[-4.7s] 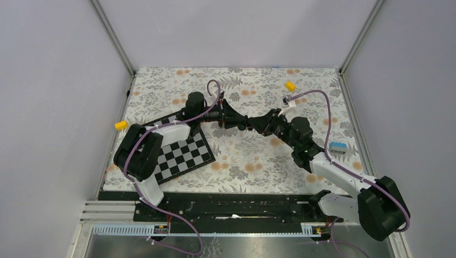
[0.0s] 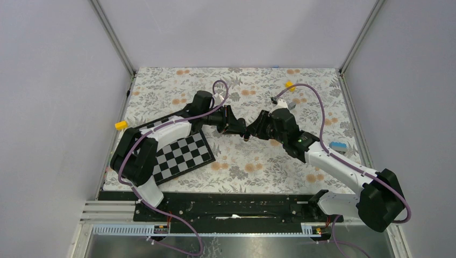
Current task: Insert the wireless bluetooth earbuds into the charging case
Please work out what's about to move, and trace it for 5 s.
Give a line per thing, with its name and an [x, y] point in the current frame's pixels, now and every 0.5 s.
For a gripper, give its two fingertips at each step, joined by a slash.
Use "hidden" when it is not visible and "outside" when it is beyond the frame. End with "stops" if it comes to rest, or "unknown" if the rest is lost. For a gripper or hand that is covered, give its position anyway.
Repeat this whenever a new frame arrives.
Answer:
robot's right gripper: [247, 128]/[251, 128] [247, 127]/[250, 128] [248, 130]/[252, 130] [250, 131]/[251, 131] [251, 128]/[251, 128] [250, 130]/[252, 131] [249, 129]/[252, 129] [247, 130]/[251, 130] [247, 134]/[252, 132] [242, 140]/[246, 138] [242, 138]/[243, 137]

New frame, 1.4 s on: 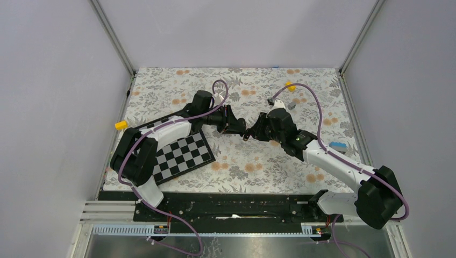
robot's right gripper: [249, 131]/[251, 131] [251, 129]/[251, 129] [250, 130]/[252, 130] [249, 130]/[252, 130] [247, 129]/[250, 129] [248, 133]/[253, 132] [242, 140]/[246, 138] stops

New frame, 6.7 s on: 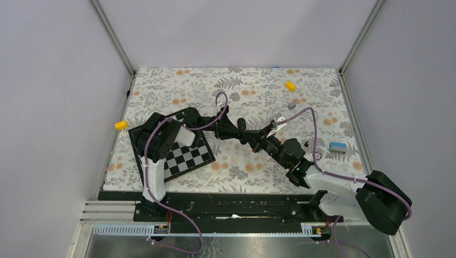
black earbud charging case: [244, 138] [244, 138] [244, 138] [245, 138] [246, 134] [257, 115] [250, 111] [242, 120] [242, 130] stops
robot's left gripper: [241, 135]/[241, 132] [241, 134]/[241, 131] [241, 133]/[241, 130] [242, 134]/[241, 131] [242, 133]/[242, 130] [253, 109]/[252, 107] [250, 103]/[252, 101] [236, 114]/[238, 113] [240, 129]/[242, 128] stops
robot's right gripper: [243, 131]/[243, 131] [243, 131]/[243, 131] [242, 132]/[242, 132] [244, 133]/[244, 133] [273, 141]/[273, 141] [271, 156]/[271, 156] [268, 155]/[268, 155] [266, 157]/[272, 158] stops

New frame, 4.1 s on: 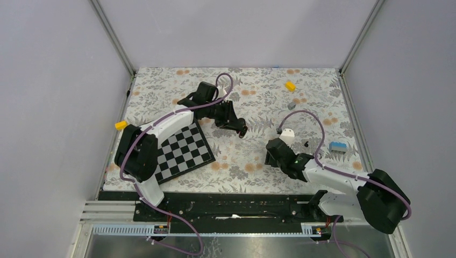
black earbud charging case: [243, 132] [243, 132] [242, 132] [243, 138] [246, 143] [247, 145] [247, 146] [248, 146] [249, 144] [248, 142] [235, 139]
robot's left gripper: [240, 129]/[242, 128] [240, 129]/[242, 128] [240, 129]/[242, 128] [241, 133]/[243, 132] [243, 139]/[245, 137] [245, 142]/[247, 140] [245, 143]/[247, 141] [246, 142]/[248, 139] [247, 140]/[249, 137] [247, 140]/[249, 137] [232, 137]/[234, 135]
robot's right gripper: [267, 156]/[276, 157] [268, 156]/[274, 157] [269, 156]/[271, 156] [267, 141]/[270, 141] [256, 134]/[258, 134] [249, 138]/[251, 137] [248, 138]/[250, 137] [247, 139]/[249, 138] [244, 143]/[246, 142] [250, 141]/[252, 141] [269, 154]/[272, 153]

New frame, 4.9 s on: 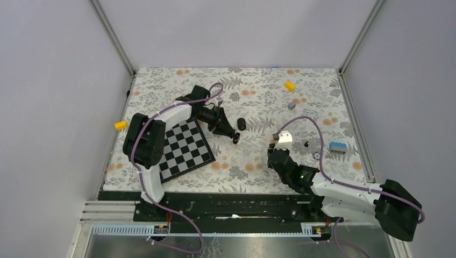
black earbud charging case: [236, 138] [231, 146] stops
robot's left gripper: [233, 135]/[235, 133] [226, 148]/[228, 146] stops
robot's right gripper: [269, 151]/[271, 151] [256, 154]/[265, 152] [265, 155]/[266, 155] [261, 162]/[261, 162] [259, 157]/[262, 157] [259, 160]/[267, 159] [257, 157]/[262, 157] stops

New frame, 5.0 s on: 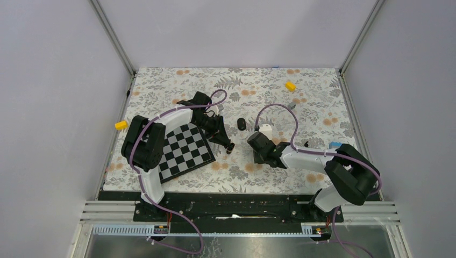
black earbud charging case: [230, 148] [229, 147] [232, 140] [239, 139] stops
robot's left gripper: [227, 144]/[230, 143] [227, 144]/[229, 143] [228, 138]/[231, 137] [237, 136]/[240, 136] [239, 136]/[242, 137] [236, 137]/[239, 138] stops
robot's right gripper: [257, 157]/[261, 156] [258, 157]/[261, 157] [259, 157]/[262, 156] [256, 154]/[259, 154] [252, 155]/[255, 155] [258, 164]/[261, 163] [259, 163]/[266, 161] [265, 162]/[273, 160] [269, 156]/[275, 155] [257, 159]/[265, 158] [251, 162]/[258, 161]

